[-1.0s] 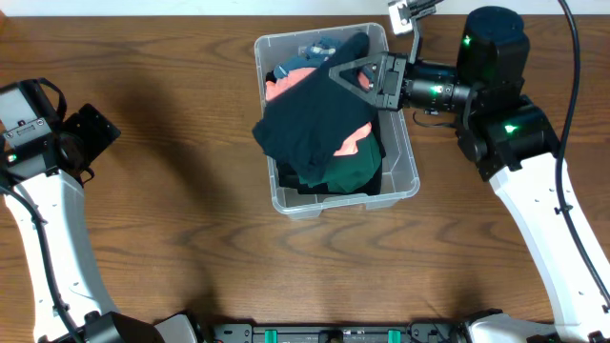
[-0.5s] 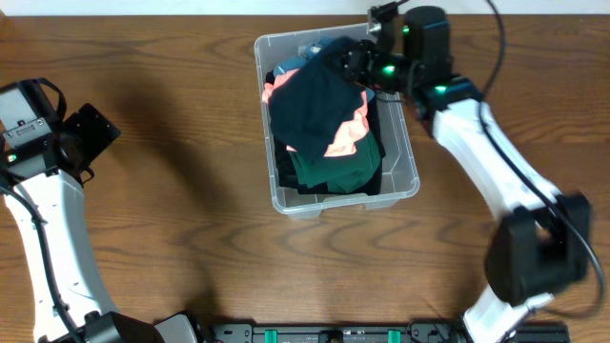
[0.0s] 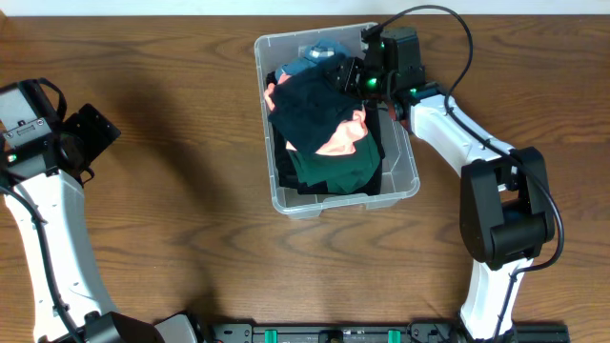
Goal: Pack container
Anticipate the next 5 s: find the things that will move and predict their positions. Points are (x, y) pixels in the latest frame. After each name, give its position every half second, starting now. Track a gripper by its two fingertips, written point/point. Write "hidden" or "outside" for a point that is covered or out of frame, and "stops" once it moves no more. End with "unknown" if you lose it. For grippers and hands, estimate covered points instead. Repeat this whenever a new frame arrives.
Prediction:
robot's right gripper: (323, 73)/(332, 77) (353, 39)/(377, 37) (289, 73)/(289, 73) (287, 114)/(287, 114) (305, 87)/(310, 85) (406, 27)/(469, 7) (453, 100)/(527, 78) (476, 124)/(555, 107) (513, 141)/(591, 142) (472, 202)/(530, 207) (458, 208)/(512, 212)

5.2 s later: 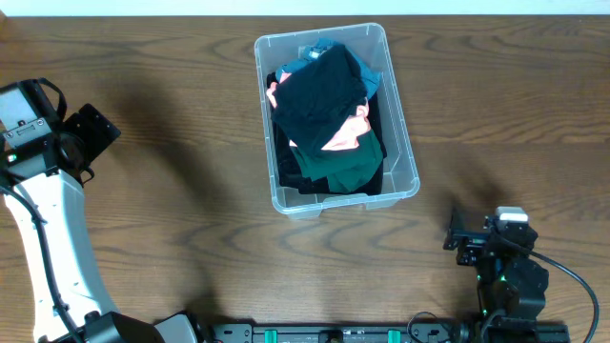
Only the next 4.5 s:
robot's left gripper: (61, 163)/(101, 127) (61, 163)/(101, 126) (63, 163)/(103, 127) (74, 145)/(128, 125) (115, 170)/(179, 175) (159, 208)/(211, 215) (179, 217)/(227, 228) (186, 219)/(233, 232) stops

